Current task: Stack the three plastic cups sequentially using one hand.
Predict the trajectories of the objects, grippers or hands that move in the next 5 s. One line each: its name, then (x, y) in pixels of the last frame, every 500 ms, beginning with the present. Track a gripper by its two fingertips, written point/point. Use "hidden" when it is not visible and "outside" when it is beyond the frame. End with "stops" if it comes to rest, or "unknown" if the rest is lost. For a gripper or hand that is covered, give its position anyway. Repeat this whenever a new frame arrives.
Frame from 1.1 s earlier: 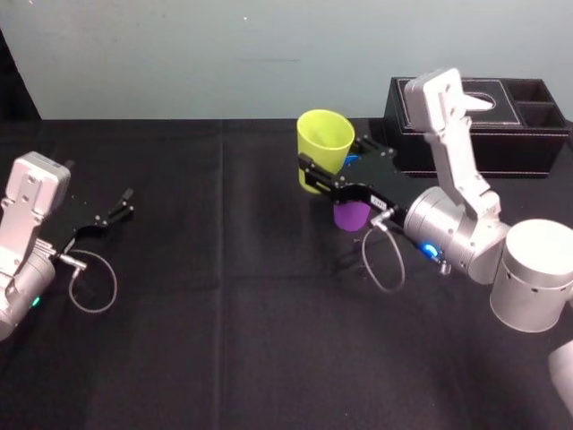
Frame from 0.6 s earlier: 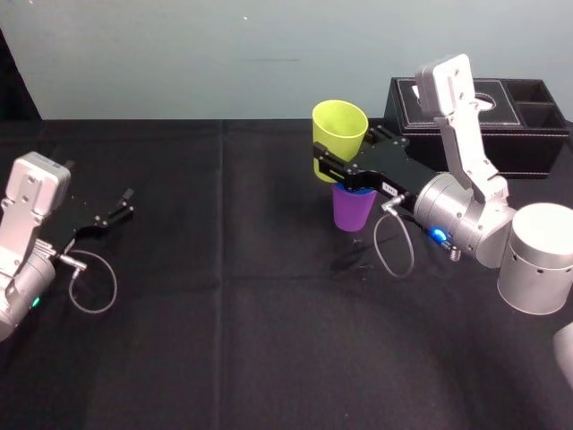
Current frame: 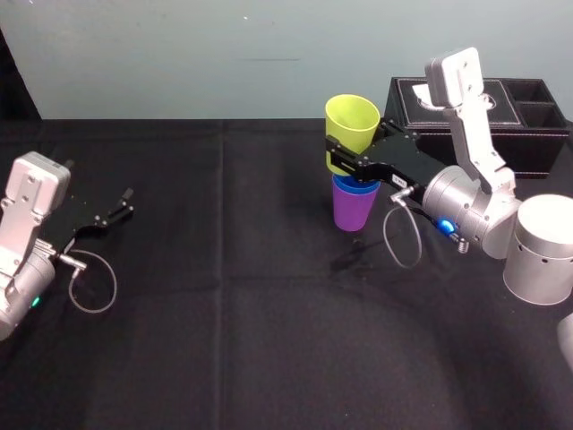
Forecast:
lime green plastic cup: (351, 133) (358, 137) (362, 142) (362, 147) (363, 151) (362, 156) (361, 160) (359, 170) (357, 181) stops
robot's right gripper: (329, 140)/(364, 124) (337, 142)/(371, 128) (341, 147)/(375, 133) (341, 151)/(375, 137) (343, 155)/(377, 141) (341, 161)/(375, 147) (341, 163)/(374, 149) (340, 163)/(375, 149) (335, 166)/(381, 147) (348, 150)/(397, 133) (381, 141)/(435, 131)

